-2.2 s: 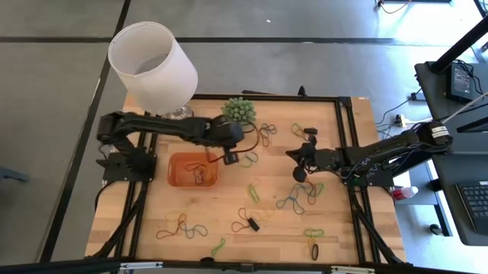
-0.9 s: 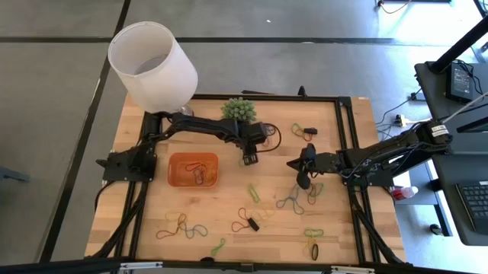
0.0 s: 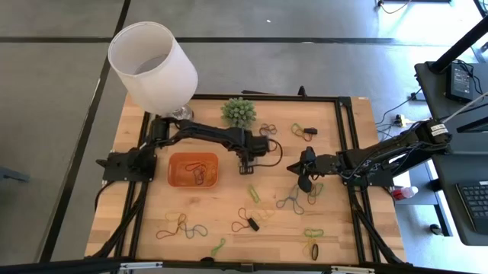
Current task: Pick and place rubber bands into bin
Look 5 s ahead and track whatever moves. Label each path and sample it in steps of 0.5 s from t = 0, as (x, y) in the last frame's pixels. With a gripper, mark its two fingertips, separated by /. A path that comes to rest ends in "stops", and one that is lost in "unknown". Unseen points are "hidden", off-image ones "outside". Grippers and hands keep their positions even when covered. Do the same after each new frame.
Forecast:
blue rubber band: (252, 157) hidden hidden hidden hidden hidden hidden hidden hidden (198, 173) (198, 173)
robot's left gripper: (250, 156)/(250, 156) (231, 148)/(232, 148) (198, 158)/(198, 158) (192, 163)/(192, 163) (192, 168)/(193, 169) (192, 168)/(194, 172) (197, 160)/(198, 161) (207, 175)/(207, 175) (214, 175)/(214, 175) (208, 162)/(208, 162) (201, 158)/(201, 158)
robot's right gripper: (287, 169)/(287, 169) (287, 170)/(287, 169) (287, 170)/(287, 169) (287, 170)/(287, 169) (286, 169)/(286, 168) (285, 168)/(285, 167) (285, 168)/(286, 168) (284, 168)/(284, 168) (299, 172)/(299, 171) (311, 175)/(311, 174) (306, 179)/(308, 176)

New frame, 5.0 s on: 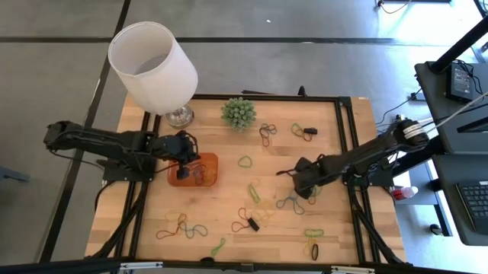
red rubber band: (311, 192) (311, 192) (310, 189) (308, 188) (307, 186) (307, 186) (307, 186) (305, 182) (285, 176) (271, 170) hidden
long blue rubber band: (301, 191) (301, 191) (300, 190) (299, 189) (299, 189) (299, 189) (299, 189) (297, 187) (287, 185) (279, 180) (277, 177)
robot's right gripper: (306, 179)/(308, 176) (306, 178)/(306, 178) (302, 169)/(302, 169) (293, 164)/(293, 163) (306, 178)/(309, 175) (303, 178)/(307, 173) (304, 175)/(305, 175) (299, 163)/(299, 163) (278, 157)/(278, 157) (271, 169)/(271, 169) (257, 152)/(257, 152)

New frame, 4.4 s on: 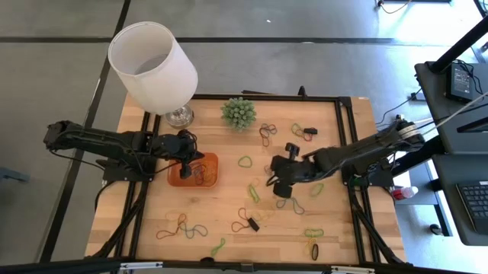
red rubber band: (271, 170) hidden hidden hidden (217, 159) (203, 166) (195, 171) (194, 171) (195, 171) (195, 171) hidden
robot's left gripper: (204, 156)/(204, 156) (204, 156)/(204, 156) (204, 156)/(204, 156) (204, 156)/(204, 156) (204, 151)/(204, 151) (194, 146)/(194, 146) (191, 144)/(191, 144) (192, 145)/(192, 146) (191, 147)/(191, 147) (191, 150)/(191, 150) (200, 158)/(200, 158)
robot's right gripper: (272, 169)/(272, 169) (259, 158)/(259, 158) (253, 138)/(253, 138) (237, 146)/(237, 146) (212, 154)/(212, 154) (196, 158)/(196, 158) (197, 167)/(197, 167) (202, 169)/(202, 168) (203, 168)/(203, 164) (218, 159)/(218, 159) (267, 156)/(267, 155)

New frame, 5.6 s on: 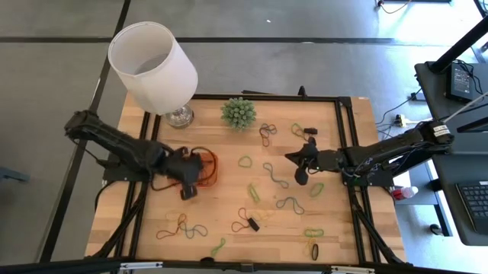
robot's left gripper: (198, 178)/(198, 178) (179, 203)/(179, 203) (170, 211)/(173, 214) (168, 213)/(170, 217) (168, 215)/(168, 215) (172, 207)/(173, 207) (178, 191)/(178, 191) (188, 161)/(188, 162) (185, 170)/(186, 170) (179, 174)/(179, 174) (194, 169)/(194, 169)

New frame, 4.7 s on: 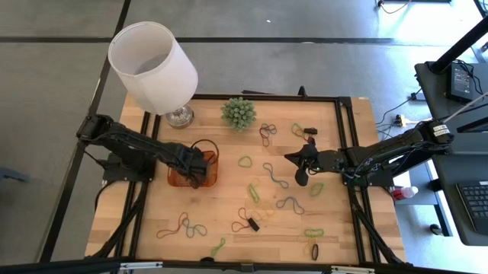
robot's left gripper: (191, 171)/(191, 171) (193, 171)/(194, 172) (194, 172)/(196, 174) (191, 165)/(193, 168) (201, 165)/(201, 165) (201, 163)/(201, 163) (201, 156)/(201, 157) stops
robot's right gripper: (284, 157)/(285, 156) (284, 157)/(285, 156) (284, 157)/(285, 157) (285, 157)/(285, 157) (285, 157)/(285, 157) (282, 155)/(282, 154) (270, 166)/(271, 162) (269, 191)/(269, 187) (267, 203)/(266, 200) stops

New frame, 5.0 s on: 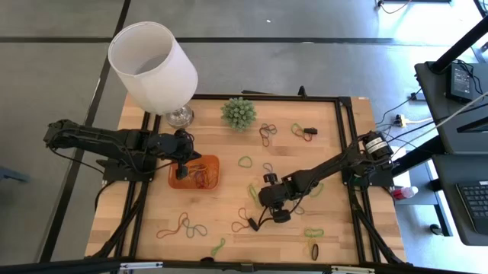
yellow rubber band: (262, 216) (265, 209) (268, 191) (253, 168) (225, 155) (202, 164) (194, 173) stops
robot's left gripper: (202, 156)/(202, 157) (202, 156)/(202, 157) (201, 157)/(201, 157) (202, 155)/(202, 155) (201, 151)/(201, 151) (195, 146)/(195, 146) (197, 152)/(197, 152) (193, 151)/(193, 151) stops
robot's right gripper: (266, 204)/(266, 201) (269, 201)/(269, 201) (272, 182)/(272, 182) (250, 159)/(250, 159) (221, 144)/(221, 144) (203, 161)/(203, 161) (196, 169)/(196, 169) (204, 172)/(204, 170) (205, 171)/(205, 165) (213, 162)/(213, 162) (255, 152)/(255, 151)

